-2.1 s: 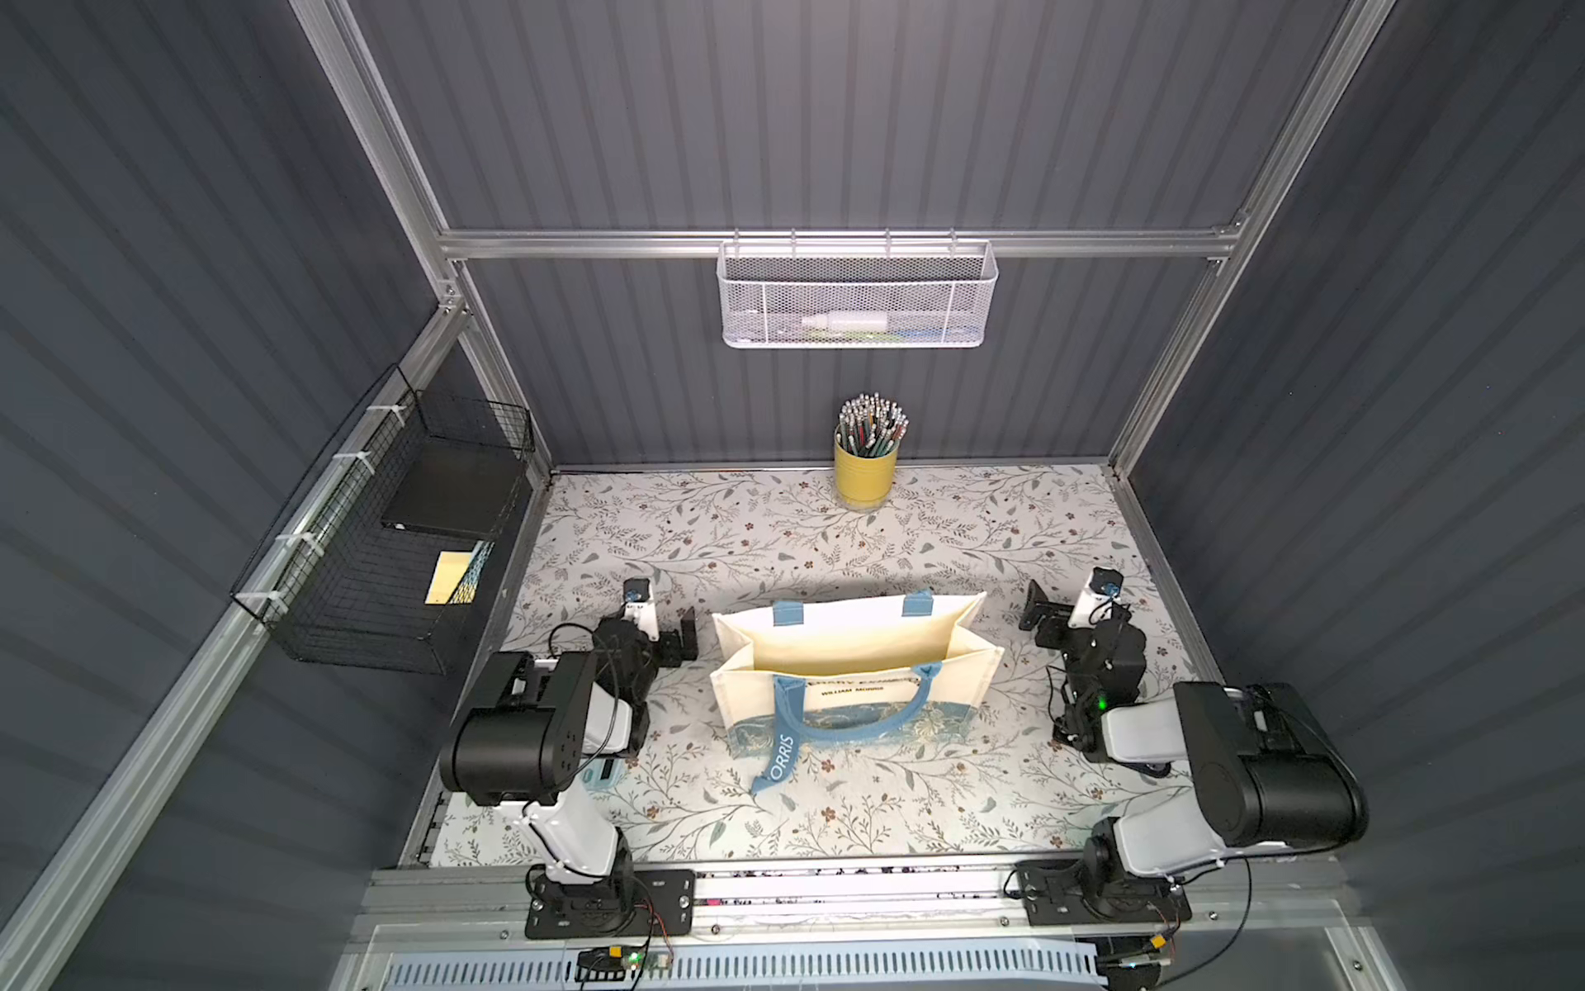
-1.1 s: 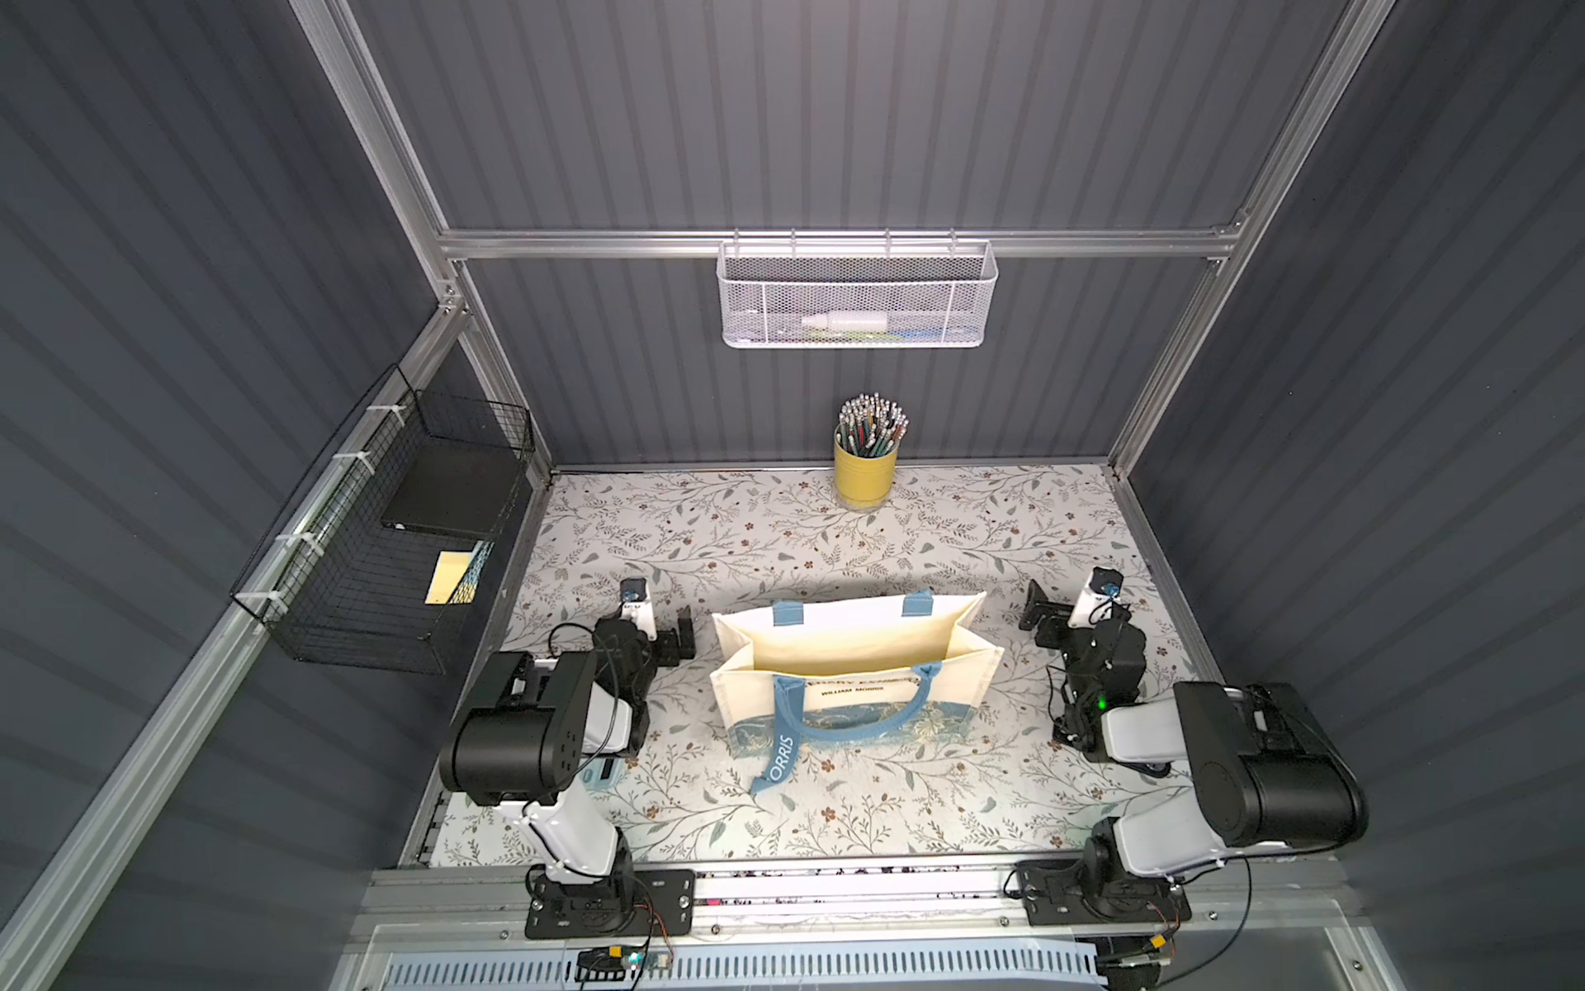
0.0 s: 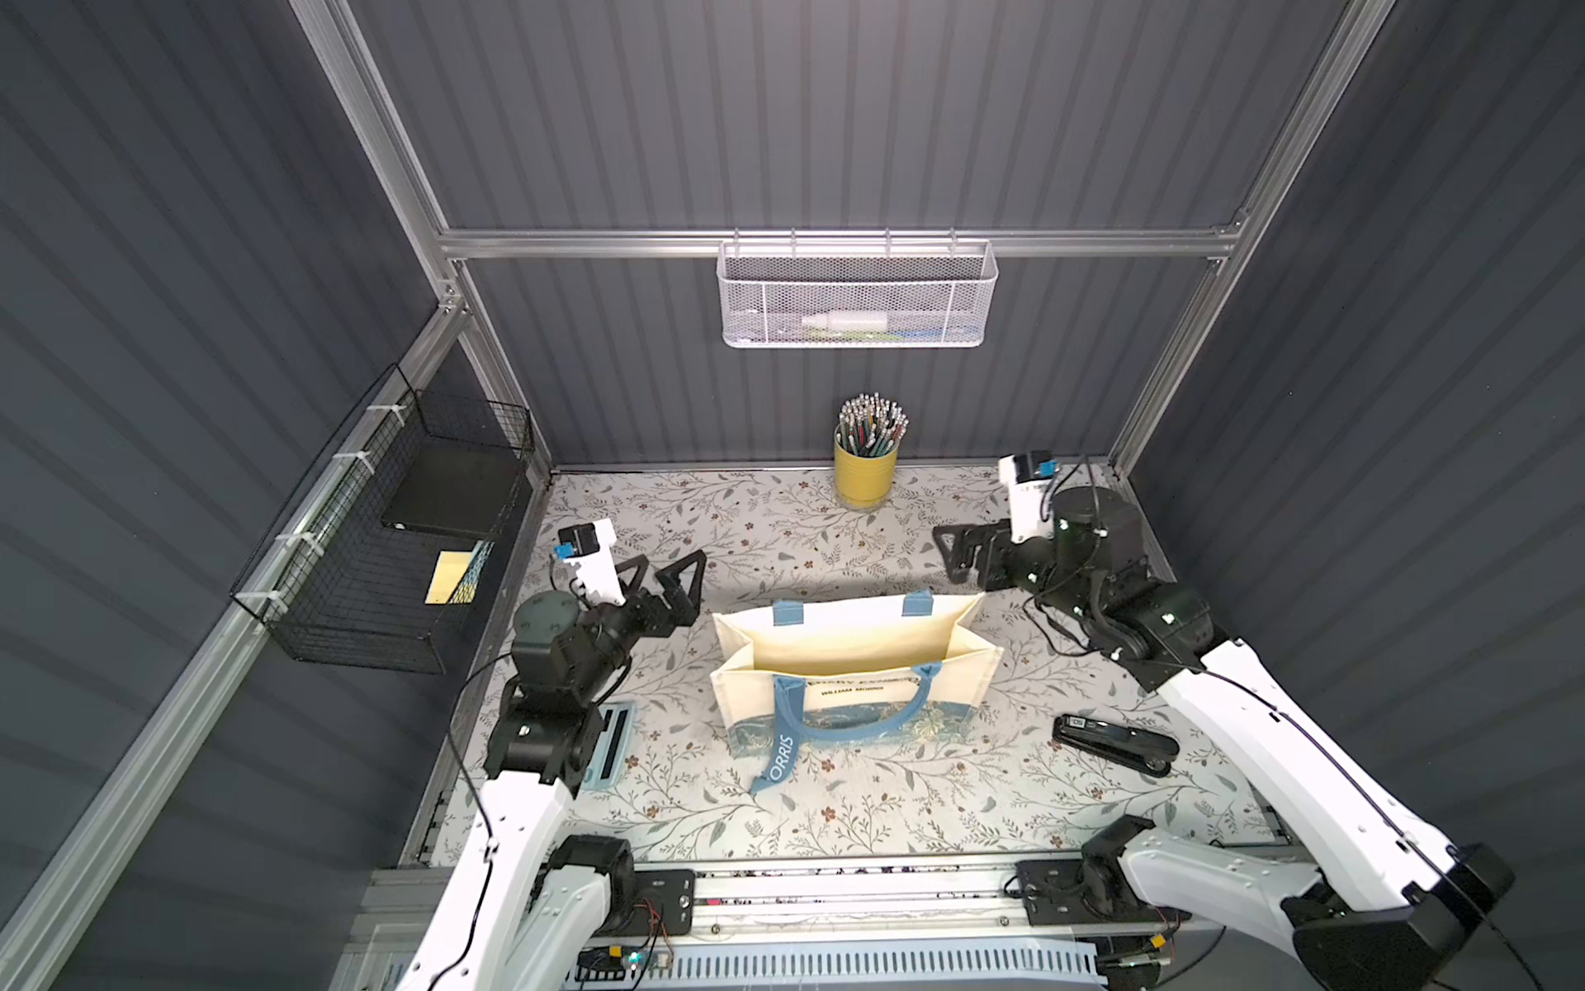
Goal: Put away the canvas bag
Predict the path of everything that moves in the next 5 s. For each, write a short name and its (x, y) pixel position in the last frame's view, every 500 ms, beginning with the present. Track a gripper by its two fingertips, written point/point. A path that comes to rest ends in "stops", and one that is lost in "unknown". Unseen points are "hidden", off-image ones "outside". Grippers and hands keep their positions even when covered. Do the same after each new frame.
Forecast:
robot's left gripper: (647, 559)/(701, 555) (649, 596)/(701, 587) (668, 633)/(693, 631) (688, 693)/(690, 693) (716, 722)/(717, 722) (716, 682)/(717, 682) (728, 659)/(729, 659) (722, 650)/(735, 649) (722, 632)/(751, 639) (750, 587)/(775, 612) (792, 600)/(798, 612)
robot's right gripper: (936, 532)/(997, 525) (826, 626)/(863, 573) (801, 602)/(822, 560) (787, 596)/(804, 558) (765, 636)/(774, 601) (749, 657)/(757, 619) (739, 666)/(750, 633) (746, 645)/(748, 641) (759, 628)/(761, 625) (803, 627)/(801, 624) (796, 612)/(795, 610)

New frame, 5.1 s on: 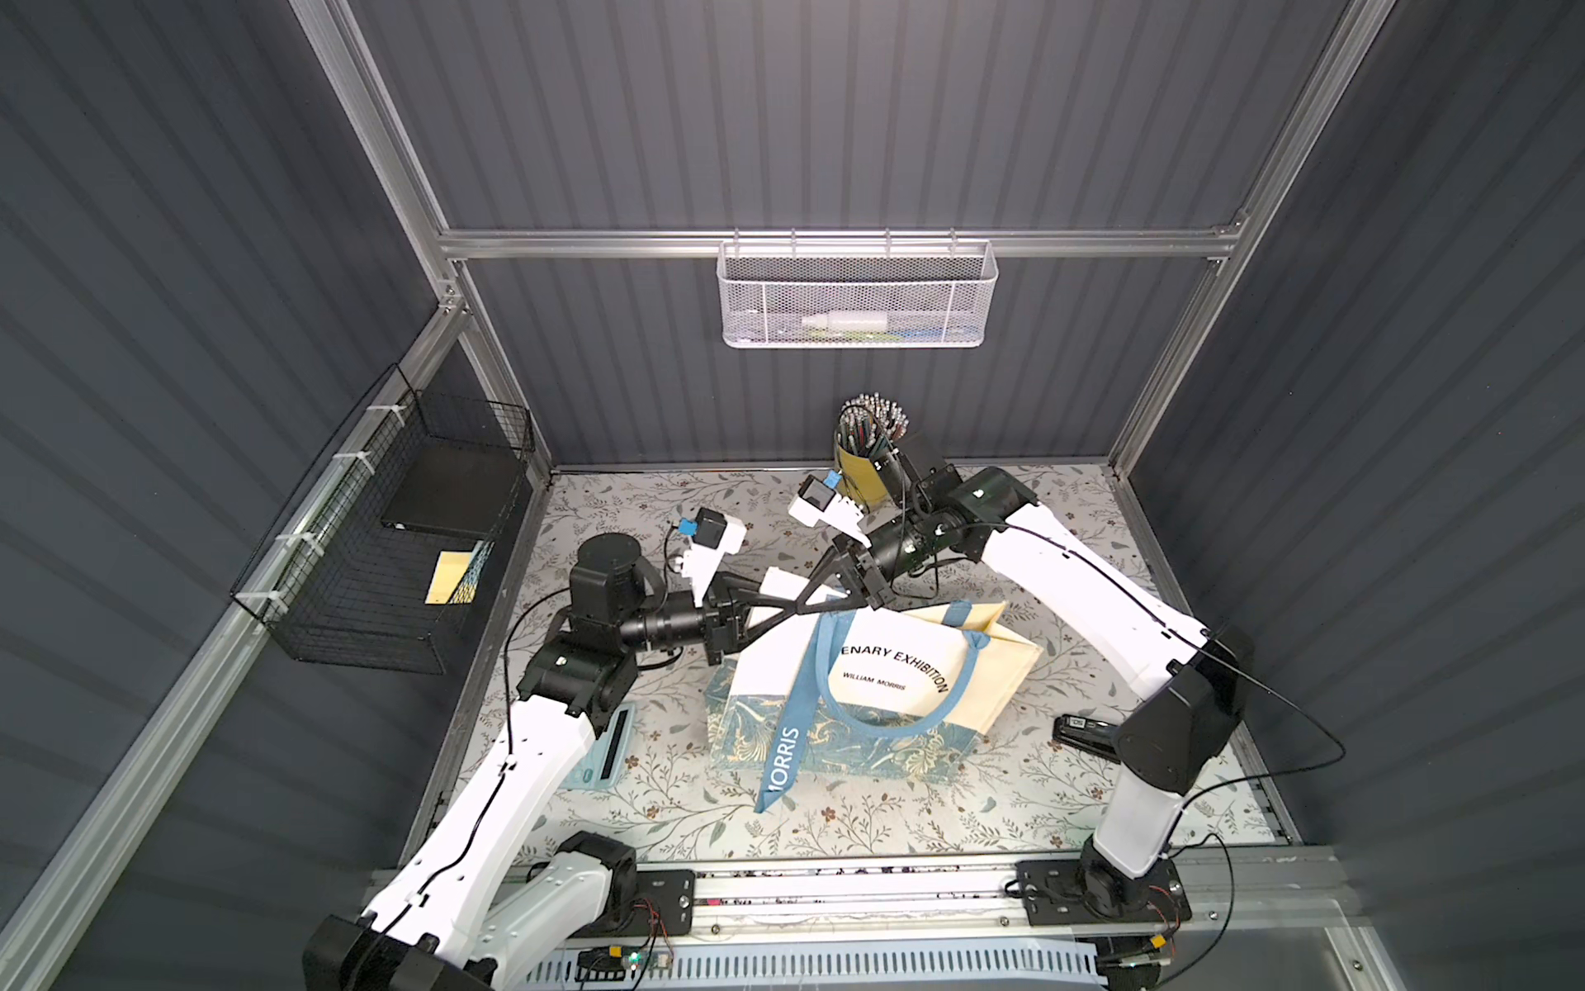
cream and blue canvas bag: (867, 679) (867, 665) (872, 639) (887, 620) (892, 627) (897, 667) (903, 682) (903, 689) (894, 694) (892, 691) (870, 674)
robot's left gripper: (792, 601)/(797, 609) (788, 610)/(793, 618) (787, 624)/(792, 632) (781, 638)/(795, 656) (777, 638)/(793, 656) (774, 578)/(803, 607) (791, 605)/(801, 620) (796, 617)/(798, 619) (787, 645)/(788, 650) (783, 638)/(784, 642) (766, 610)/(767, 613)
robot's right gripper: (795, 608)/(794, 606) (810, 576)/(810, 574) (823, 544)/(823, 543) (846, 517)/(846, 516) (848, 524)/(848, 522) (803, 605)/(804, 601) (808, 624)/(809, 621) (807, 627)/(811, 612) (919, 577)/(965, 555) (954, 613)/(994, 589) (954, 633)/(974, 611)

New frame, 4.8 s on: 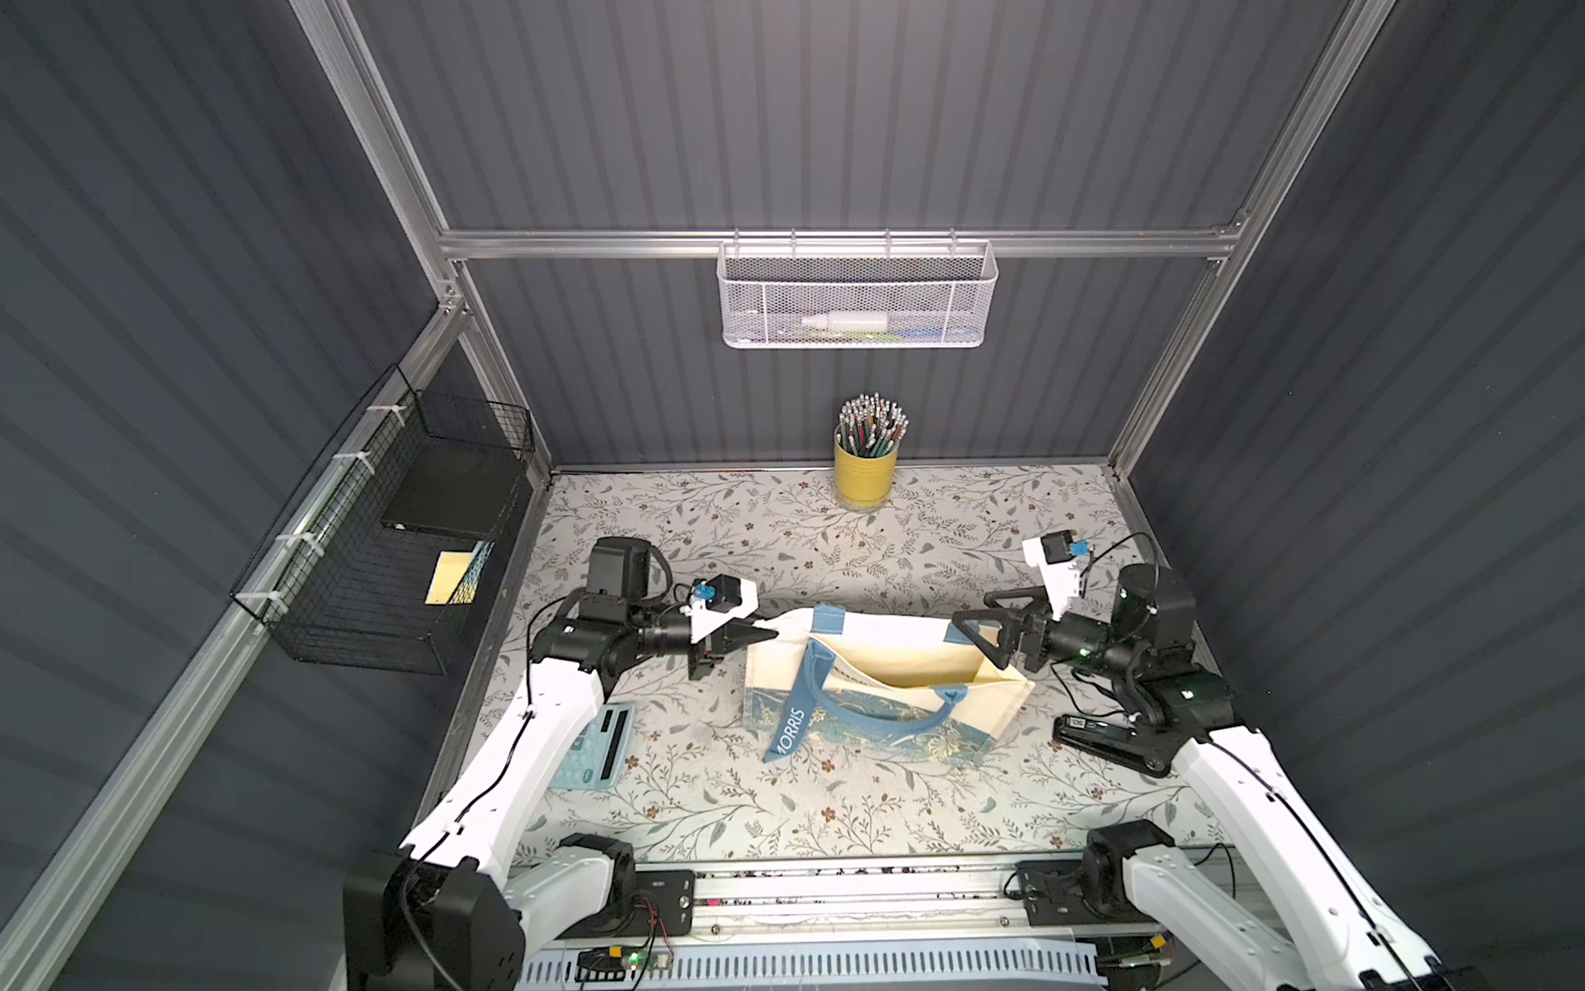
cream and blue canvas bag: (882, 684) (852, 658) (840, 652) (833, 643) (831, 631) (855, 601) (834, 535) (872, 523) (894, 527) (909, 532) (911, 527)
robot's left gripper: (774, 627)/(775, 631) (757, 565)/(758, 568) (757, 542)/(758, 546) (756, 534)/(756, 537) (755, 529)/(756, 532) (723, 450)/(749, 472) (806, 548)/(839, 574) (817, 564)/(858, 590) (827, 575)/(875, 625) (857, 590)/(896, 642) (855, 590)/(885, 625)
robot's right gripper: (954, 617)/(983, 599) (949, 659)/(966, 637) (925, 684)/(944, 658) (900, 680)/(925, 657) (901, 657)/(904, 655) (915, 634)/(918, 632) (871, 549)/(875, 550) (863, 536)/(868, 538) (907, 544)/(911, 548) stops

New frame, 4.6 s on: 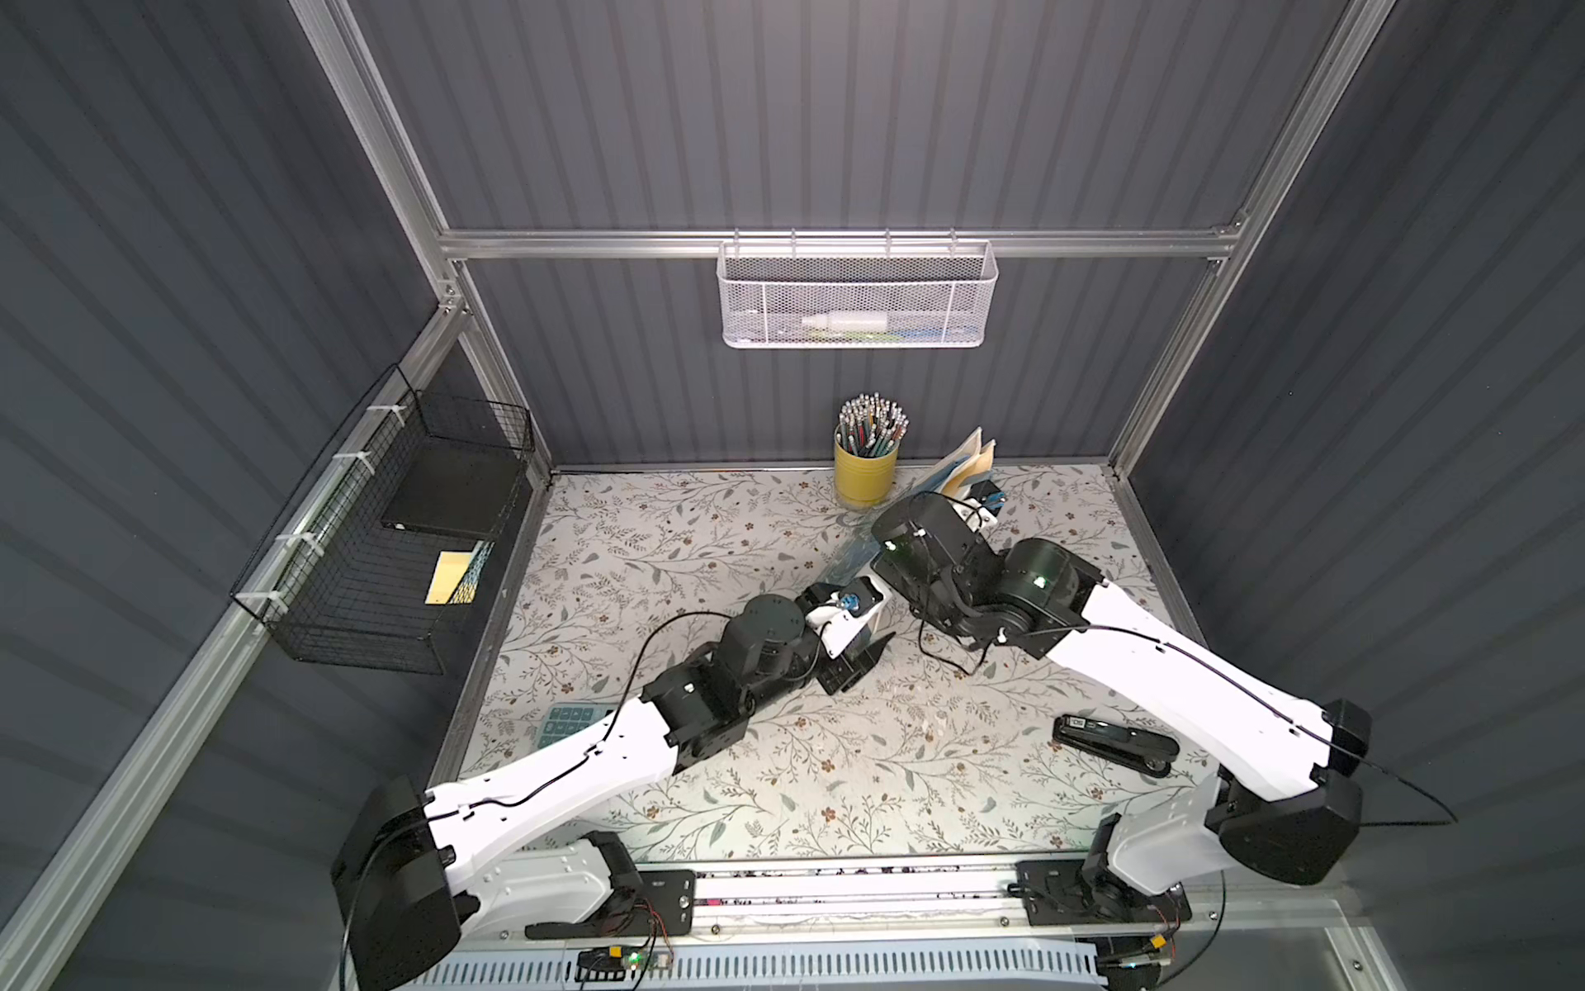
cream and blue canvas bag: (911, 533) (911, 526) (911, 520) (922, 522) (937, 520) (893, 550) (798, 614) (800, 661) (798, 686) (804, 769) (818, 750)
robot's left gripper: (860, 592)/(892, 635) (853, 590)/(886, 627) (862, 610)/(864, 612) (843, 612)/(867, 635) (834, 609)/(862, 633) (736, 553)/(795, 576) (749, 563)/(805, 589) (744, 580)/(797, 602) (762, 620)/(808, 645) (767, 601)/(817, 629) (771, 600)/(821, 628)
robot's right gripper: (896, 549)/(900, 553) (898, 543)/(902, 547) (902, 536)/(905, 540) (908, 524)/(911, 529) (913, 526)/(916, 530) (911, 535)/(914, 537) (843, 604)/(844, 605) (854, 628)/(856, 629) (865, 659)/(866, 659) (880, 745)/(882, 746) (899, 740)/(902, 743)

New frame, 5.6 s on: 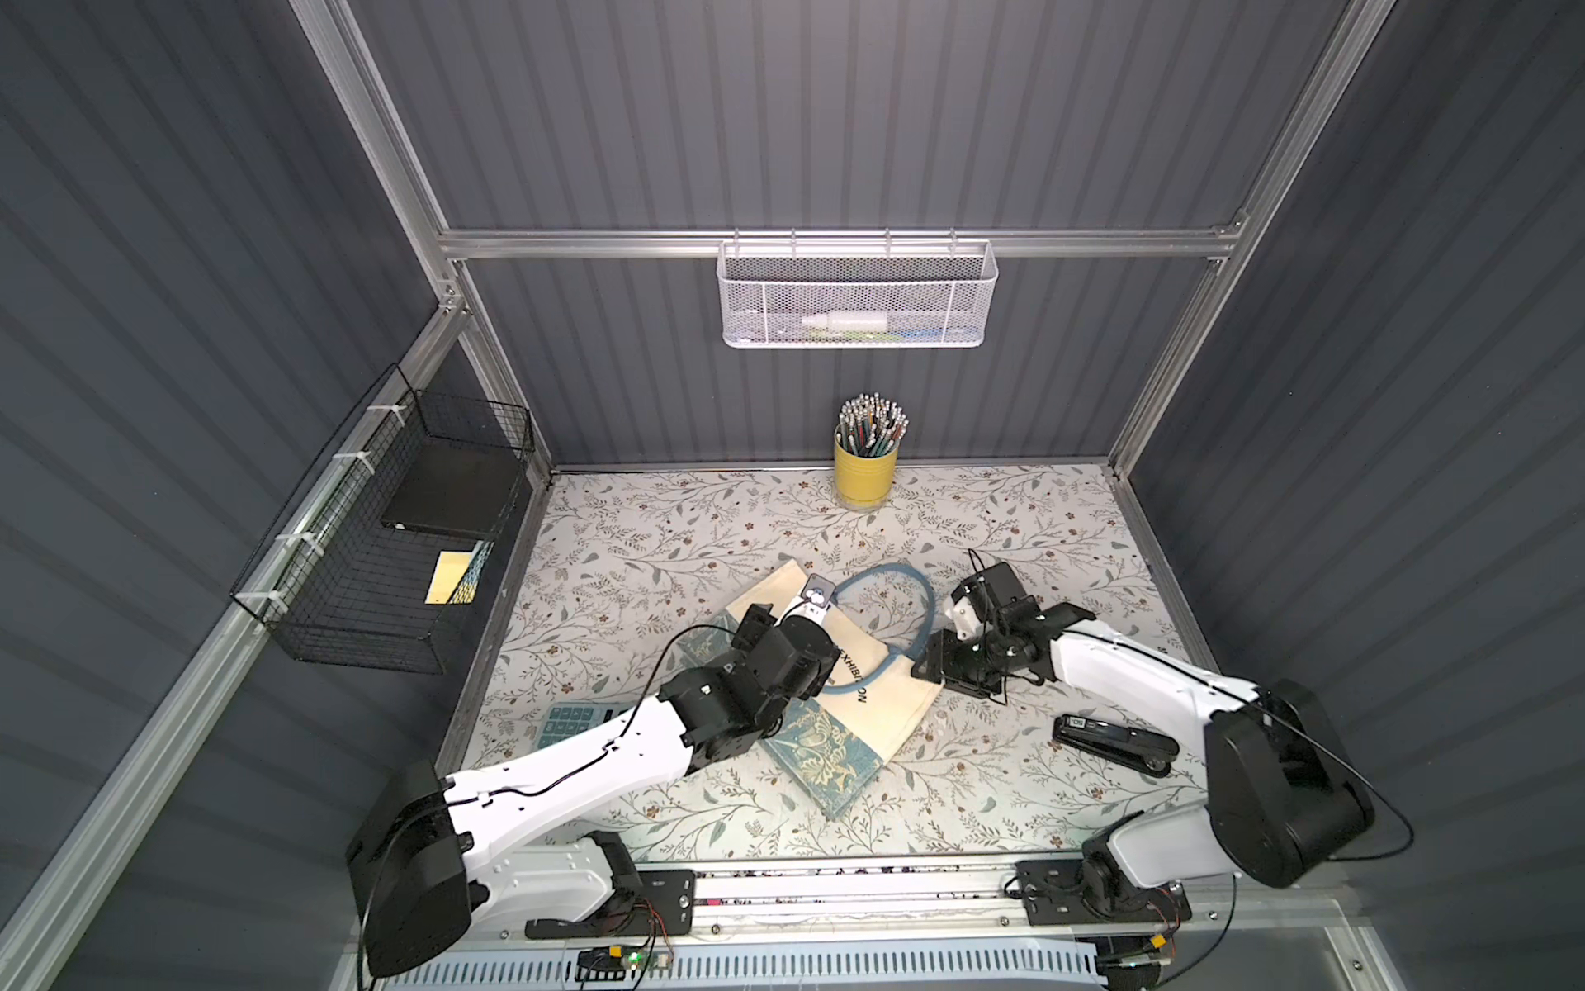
cream and blue canvas bag: (820, 684) (818, 684) (813, 681) (810, 678) (810, 676) (828, 653) stops
robot's left gripper: (771, 609)/(821, 635) (731, 613)/(779, 624) (684, 606)/(731, 594) (645, 605)/(695, 587) (634, 603)/(683, 583) (649, 609)/(695, 593) (722, 607)/(763, 612) (744, 601)/(781, 610) (750, 591)/(787, 601) (721, 577)/(722, 577) (712, 591)/(714, 591)
robot's right gripper: (913, 674)/(940, 683) (888, 686)/(925, 671) (821, 698)/(845, 670) (794, 713)/(815, 679) (833, 690)/(855, 662) (859, 636)/(863, 633) (848, 602)/(849, 600) (892, 581)/(900, 580) (932, 532)/(961, 532) (820, 673)/(821, 673) (867, 677)/(868, 677)

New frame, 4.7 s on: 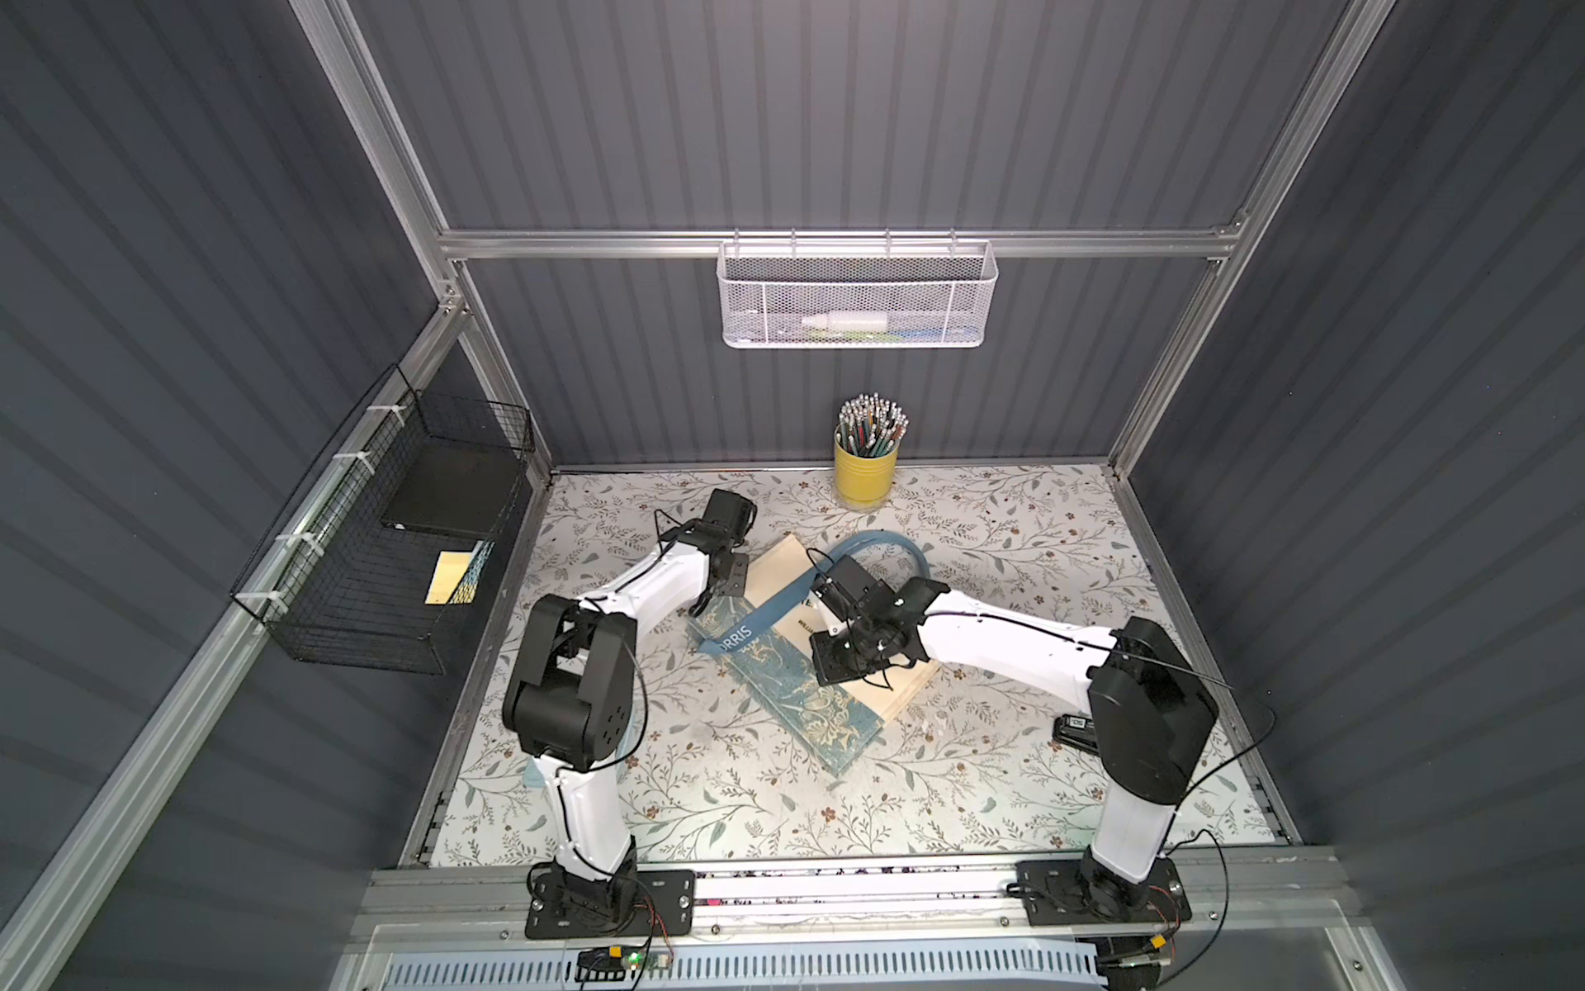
cream and blue canvas bag: (822, 652) (822, 652) (846, 665) (860, 670) (852, 657) (843, 645) stops
robot's left gripper: (712, 577)/(713, 577) (713, 594)/(715, 594) (738, 645)/(740, 645) (745, 675)/(747, 675) (754, 684)/(755, 684) (753, 687)/(754, 688) (752, 667)/(763, 668) (768, 581)/(783, 583) (777, 654)/(778, 654) (806, 678)/(807, 678) (821, 703)/(822, 704)
robot's right gripper: (821, 671)/(822, 670) (894, 678)/(895, 678) (951, 702)/(952, 703) (969, 708)/(970, 708) (948, 670)/(949, 670) (935, 637)/(936, 638) (938, 622)/(939, 622) (956, 553)/(957, 553) (899, 657)/(900, 657) (874, 684)/(875, 684) (868, 688)/(869, 688)

